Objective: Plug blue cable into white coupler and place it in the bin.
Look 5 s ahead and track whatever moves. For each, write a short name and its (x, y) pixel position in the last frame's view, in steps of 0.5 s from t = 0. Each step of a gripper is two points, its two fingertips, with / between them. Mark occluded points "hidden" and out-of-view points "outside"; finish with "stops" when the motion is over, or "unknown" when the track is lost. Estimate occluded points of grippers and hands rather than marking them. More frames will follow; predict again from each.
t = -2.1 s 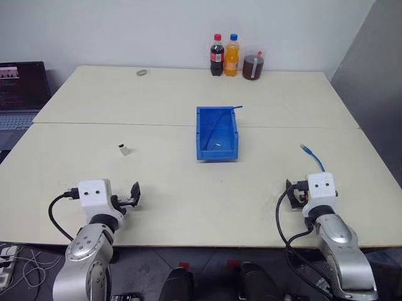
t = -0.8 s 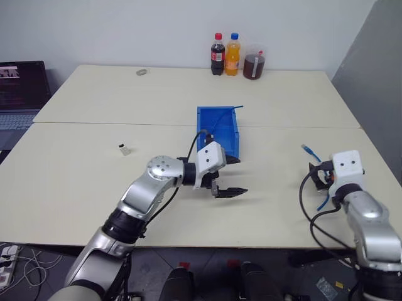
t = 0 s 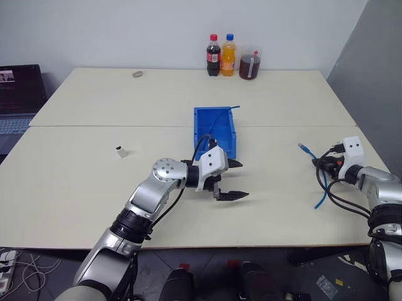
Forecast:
blue cable with plug: (321, 174) (315, 177) (237, 191) (223, 193) (224, 196) (222, 196) (222, 192) (232, 164) (246, 154) (260, 144) (262, 143)
left gripper: (243, 166)/(249, 194) (238, 166)/(244, 196) (189, 173)/(202, 198) (171, 196)/(192, 215) (165, 178)/(180, 201) (179, 180)/(182, 203) (183, 186)/(183, 197) (190, 175)/(190, 178) (201, 173)/(202, 176) (213, 171)/(214, 174) (215, 171)/(217, 174)
right gripper: (312, 161)/(332, 159) (301, 164)/(304, 163) (219, 179)/(219, 182) (203, 184)/(202, 188) (215, 184)/(212, 201) (232, 179)/(228, 199) (238, 175)/(230, 193) (237, 164)/(227, 179) (227, 165)/(220, 174) (216, 166)/(213, 169) (215, 164)/(213, 166)

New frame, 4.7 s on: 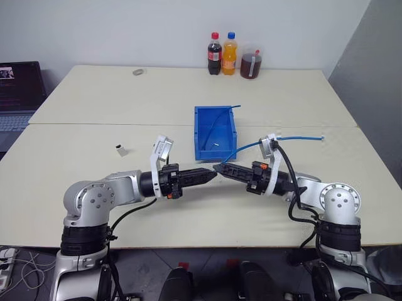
blue cable with plug: (262, 143) (262, 143) (264, 140) (269, 134) (271, 132) (274, 130) (276, 130) (277, 131) (271, 122) (258, 135) (244, 152)
white coupler: (122, 150) (122, 150) (121, 151) (120, 150) (122, 149) hidden hidden hidden (180, 176) (194, 184) (209, 193)
left gripper: (215, 171)/(217, 174) (215, 171)/(217, 174) (204, 170)/(208, 175) (153, 166)/(171, 172) (108, 161)/(140, 160) (104, 157)/(135, 151) (113, 154)/(134, 146) (118, 154)/(130, 149) (160, 168)/(169, 171) (194, 182)/(202, 192) (209, 190)/(215, 203)
right gripper: (215, 165)/(213, 167) (216, 164)/(214, 166) (219, 161)/(217, 163) (224, 158)/(222, 160) (227, 156)/(225, 158) (229, 153)/(228, 155) (232, 152)/(230, 154) (232, 153)/(230, 155) (224, 152)/(222, 155) (216, 167)/(215, 171) (209, 183)/(208, 188)

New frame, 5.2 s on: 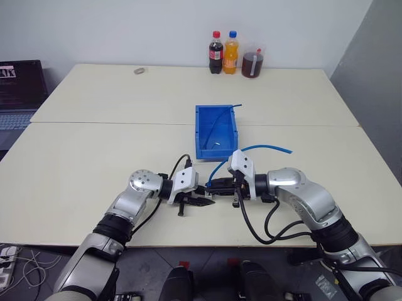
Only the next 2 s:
blue cable with plug: (241, 154) (239, 156) (234, 160) (236, 157) (247, 101)
white coupler: (209, 194) (208, 194) (207, 194) (207, 195) (203, 142)
left gripper: (209, 190)/(215, 203) (209, 190)/(215, 203) (208, 191)/(215, 203) (208, 188)/(213, 203) (183, 150)/(200, 171)
right gripper: (205, 184)/(205, 189) (205, 184)/(205, 190) (203, 187)/(203, 193) (204, 186)/(203, 192) (207, 128)/(206, 130)

